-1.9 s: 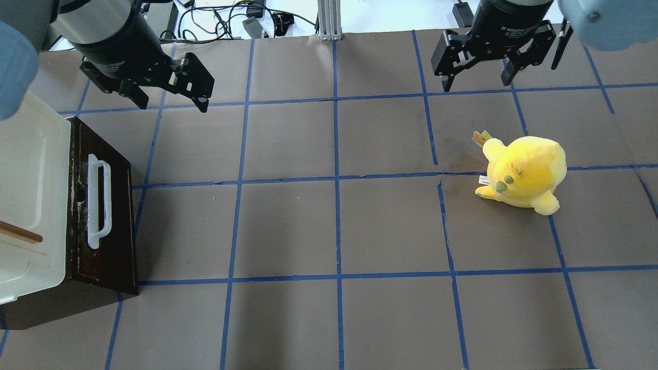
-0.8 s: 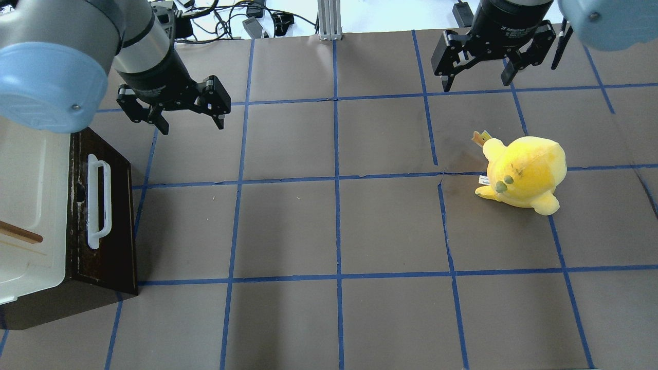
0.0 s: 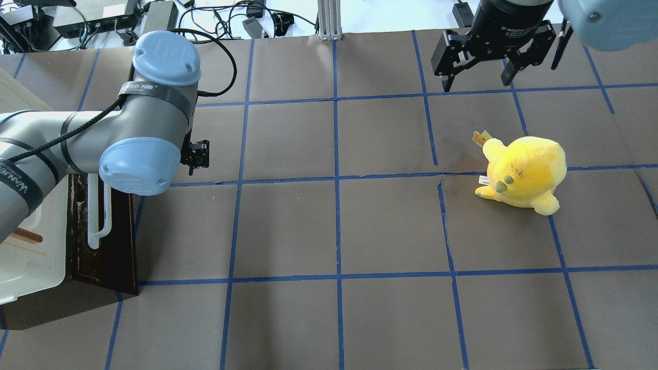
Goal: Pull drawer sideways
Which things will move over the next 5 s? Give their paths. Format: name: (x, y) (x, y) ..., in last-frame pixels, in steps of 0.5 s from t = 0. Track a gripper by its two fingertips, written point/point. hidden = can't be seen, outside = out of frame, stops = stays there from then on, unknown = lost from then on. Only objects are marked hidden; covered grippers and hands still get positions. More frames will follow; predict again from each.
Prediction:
robot's left gripper: (144, 167)/(191, 170) (108, 174)/(154, 186) (92, 171)/(134, 190) (94, 174)/(129, 193) (88, 177)/(121, 195) (88, 177)/(120, 194) (92, 179)/(115, 192) (94, 180)/(114, 191) stops

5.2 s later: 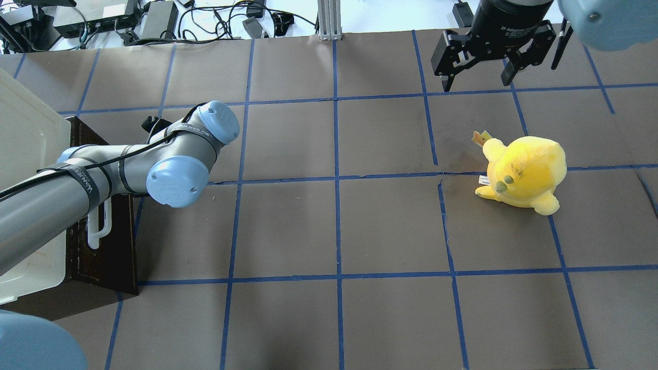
dark wooden drawer with white handle: (78, 203) (78, 203) (78, 203) (78, 203) (83, 203) (94, 202) (103, 201) (106, 201) (109, 201) (113, 200) (116, 200)
robot's left gripper: (96, 184)/(110, 192) (96, 185)/(111, 193) (97, 186)/(109, 193) (98, 186)/(107, 192) (104, 185)/(114, 190) (119, 179)/(128, 185) (130, 178)/(139, 184) (134, 179)/(143, 185) (133, 178)/(142, 184) (144, 174)/(152, 180) (145, 173)/(153, 179)

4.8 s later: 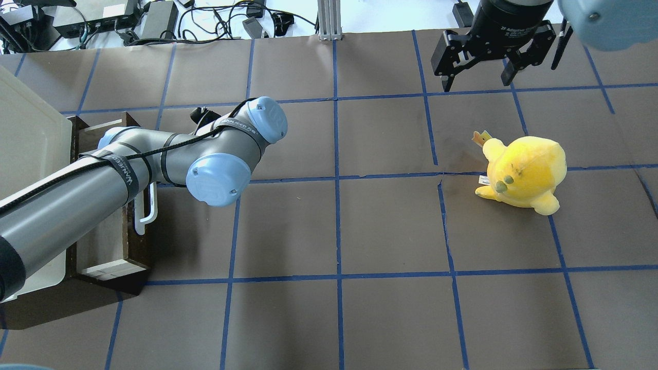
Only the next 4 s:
robot's left gripper: (144, 173)/(153, 179) (144, 173)/(155, 180) (141, 168)/(169, 187) (166, 164)/(204, 179) (178, 151)/(228, 163) (154, 133)/(209, 135) (139, 119)/(194, 115) stops

